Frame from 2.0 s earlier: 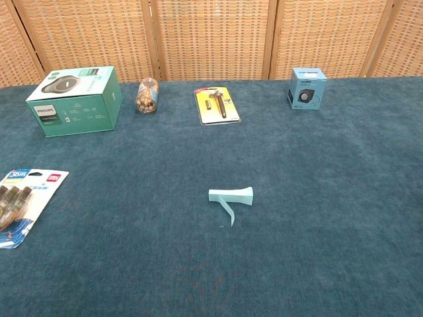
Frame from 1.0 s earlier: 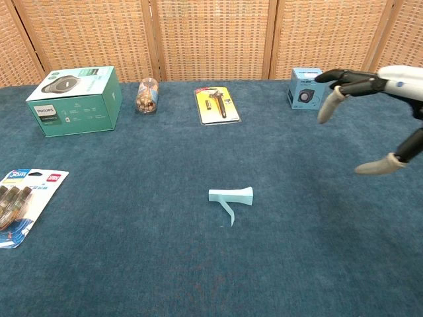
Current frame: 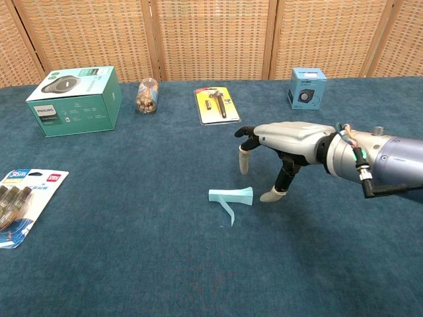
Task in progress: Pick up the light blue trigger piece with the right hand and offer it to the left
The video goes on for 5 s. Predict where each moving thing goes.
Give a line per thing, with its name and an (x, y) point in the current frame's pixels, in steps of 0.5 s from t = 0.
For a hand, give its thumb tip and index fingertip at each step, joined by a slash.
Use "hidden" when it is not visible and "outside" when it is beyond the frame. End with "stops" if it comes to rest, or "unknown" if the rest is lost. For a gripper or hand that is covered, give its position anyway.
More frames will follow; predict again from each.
light blue sticky note pad: (231, 196) (231, 196) (231, 196) (231, 196) (231, 197) (231, 195) (226, 185) (212, 170) (193, 167) (180, 162) (178, 152)
light blue paper strip: (227, 208) (227, 208) (227, 208) (227, 208) (227, 209) (226, 210) (220, 198) (205, 183) (185, 179) (172, 174) (167, 163)
left robot hand: outside outside outside outside outside outside outside (17, 142)/(55, 103) (96, 170)/(132, 143) (135, 179)/(160, 158) (140, 177)/(161, 157)
right robot hand: (261, 199)/(245, 173) (252, 203)/(240, 181) (246, 207)/(236, 187) (242, 204)/(237, 192) (241, 204)/(237, 194) (239, 199)/(238, 192) (235, 190)/(234, 182) (222, 176)/(221, 168) (204, 172)/(203, 164) (192, 167)/(191, 159) (189, 158)/(190, 149)

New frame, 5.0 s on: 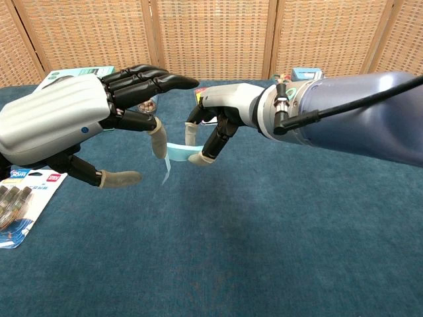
light blue sticky note pad: (178, 152) (180, 149) (190, 143) (190, 145) (188, 146) (186, 146) (187, 146) stops
light blue paper strip: (167, 163) (174, 163) (180, 155) (180, 156) (179, 159) (177, 159) (178, 158) stops
left robot hand: (140, 177)/(161, 157) (149, 178)/(171, 157) (120, 142)/(137, 120) (137, 152)/(159, 126) (156, 165)/(183, 138) (167, 173)/(196, 149) (171, 177)/(197, 157) (174, 175)/(197, 160) (177, 176)/(196, 163) (181, 173)/(190, 165) (183, 169)/(185, 166)
right robot hand: (189, 158)/(190, 149) (192, 155)/(192, 146) (201, 149)/(202, 141) (201, 151)/(202, 143) (199, 152)/(200, 144) (198, 151)/(199, 143) (199, 152)/(200, 144) (200, 152)/(201, 144) stops

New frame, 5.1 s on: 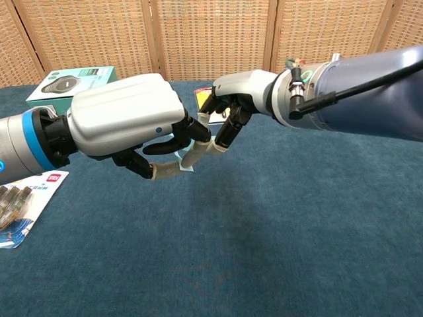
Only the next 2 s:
light blue sticky note pad: (190, 143) (193, 143) (210, 134) (224, 147) (241, 190)
light blue paper strip: (180, 159) (181, 160) (151, 159) (99, 155) (89, 229)
left robot hand: (184, 168)/(184, 166) (184, 168)/(184, 167) (157, 166)/(157, 164) (104, 162)/(104, 160) (60, 167)/(121, 108)
right robot hand: (202, 149)/(202, 141) (204, 149)/(204, 140) (220, 139)/(221, 131) (235, 151)/(234, 143) (241, 190)/(221, 129)

